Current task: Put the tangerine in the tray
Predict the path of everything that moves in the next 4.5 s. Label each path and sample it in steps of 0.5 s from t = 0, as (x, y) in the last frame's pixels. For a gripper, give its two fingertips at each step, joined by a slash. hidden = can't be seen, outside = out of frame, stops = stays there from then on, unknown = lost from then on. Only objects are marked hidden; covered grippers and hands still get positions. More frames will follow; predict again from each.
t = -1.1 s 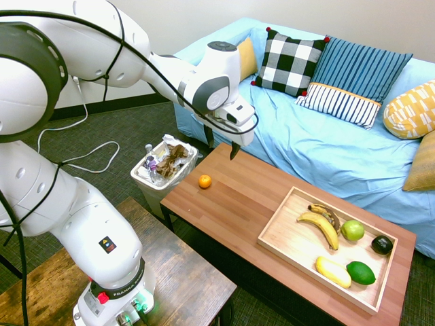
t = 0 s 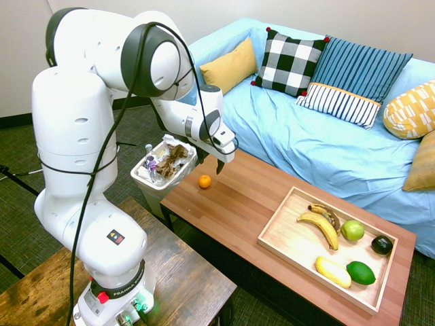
orange tangerine: (205, 181) (205, 181) (205, 181) (205, 180) (224, 169) (251, 172) (273, 198) (295, 224) (298, 230) (297, 230)
gripper: (219, 171)/(204, 161) (214, 184)/(200, 174) (212, 187)/(198, 178) (209, 186)/(199, 180) (220, 170)/(214, 166) (268, 179)/(263, 172) (301, 220)/(296, 211) (299, 234)/(295, 226) (297, 236)/(293, 227) (298, 237)/(292, 223)

